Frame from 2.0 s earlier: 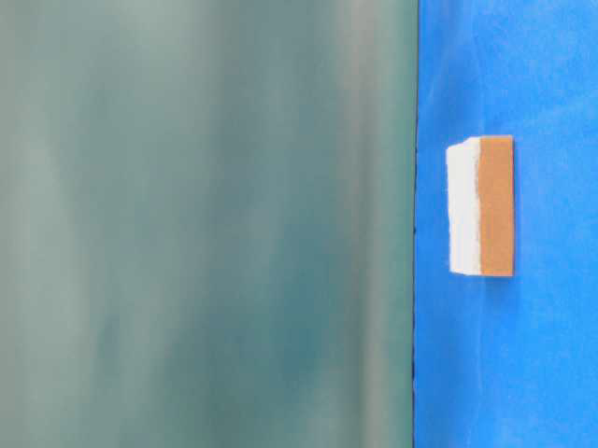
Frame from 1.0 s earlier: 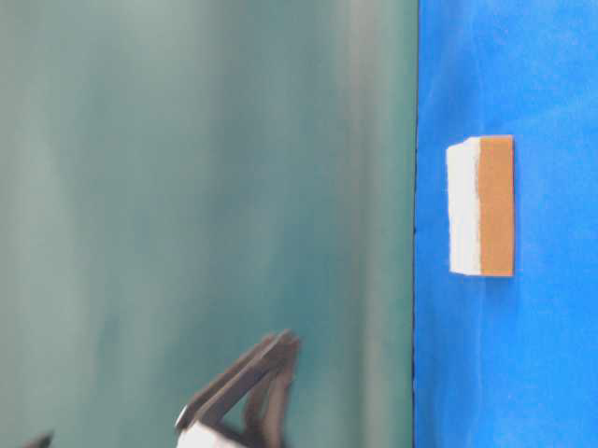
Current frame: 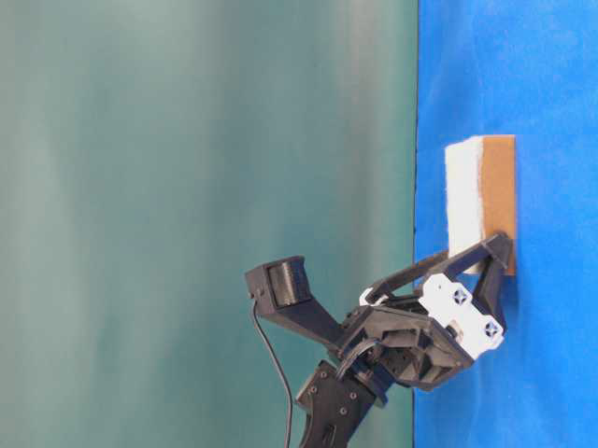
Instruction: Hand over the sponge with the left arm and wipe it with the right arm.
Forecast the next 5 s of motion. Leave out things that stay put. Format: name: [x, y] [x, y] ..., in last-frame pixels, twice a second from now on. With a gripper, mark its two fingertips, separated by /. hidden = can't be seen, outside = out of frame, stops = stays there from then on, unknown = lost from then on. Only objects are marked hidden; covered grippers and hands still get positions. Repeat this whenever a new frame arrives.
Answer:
orange and white sponge: [481, 205] [436, 209] [390, 213] [364, 227] [365, 233] [366, 234] [372, 235] [377, 238] [384, 235] [399, 222] [486, 218]
left gripper: [507, 237]/[463, 248] [457, 247]/[424, 253] [407, 257]/[384, 257] [383, 278]/[370, 276] [384, 286]/[373, 282] [384, 286]/[373, 282] [385, 286]/[374, 282] [384, 285]/[373, 282] [352, 299]/[342, 296] [281, 342]/[269, 336] [240, 374]/[227, 367]
right gripper: outside outside outside outside outside [278, 134]/[267, 141] [354, 194]/[336, 189] [384, 213]/[368, 197] [384, 206]/[378, 196] [401, 191]/[391, 183] [490, 185]/[479, 178]

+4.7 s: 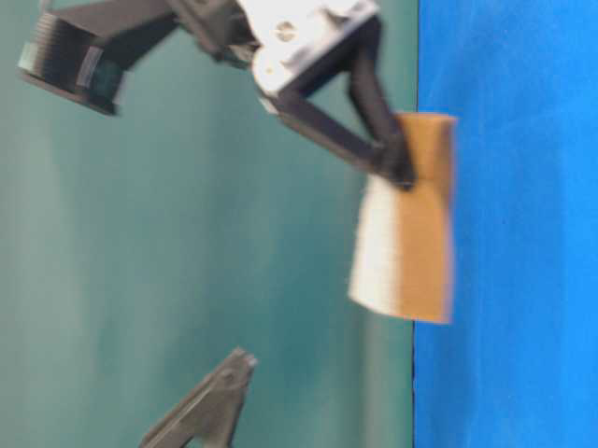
orange and white sponge: [406, 217] [540, 219] [561, 206] [512, 192] [543, 205] [587, 230] [542, 214] [506, 197] [575, 220] [588, 232] [555, 203]
left gripper: [252, 358]/[240, 352] [232, 385]/[218, 377] [224, 394]/[209, 387] stops
right gripper: [408, 185]/[396, 177] [545, 185]/[533, 179] [562, 179]/[549, 174] [512, 173]/[500, 169] [560, 179]/[544, 174] [595, 174]/[591, 170] [544, 174]/[539, 169] [512, 175]/[501, 171] [596, 176]/[587, 172] [591, 169]/[589, 166] [555, 176]/[542, 173]

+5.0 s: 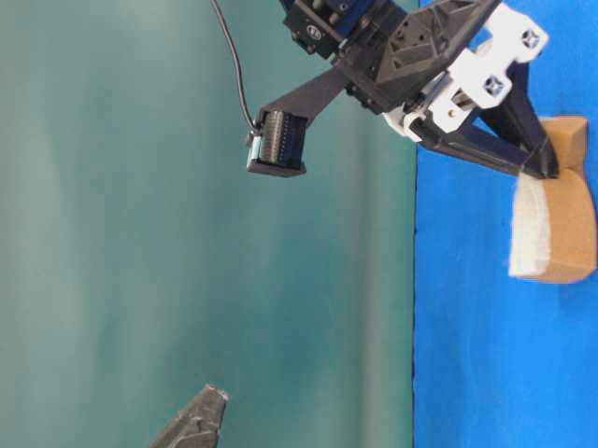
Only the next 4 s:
right gripper: [552, 176]/[539, 174] [554, 177]/[540, 174] [520, 171]/[504, 170] [443, 155]/[423, 159] [366, 140]/[342, 148] outside outside outside outside

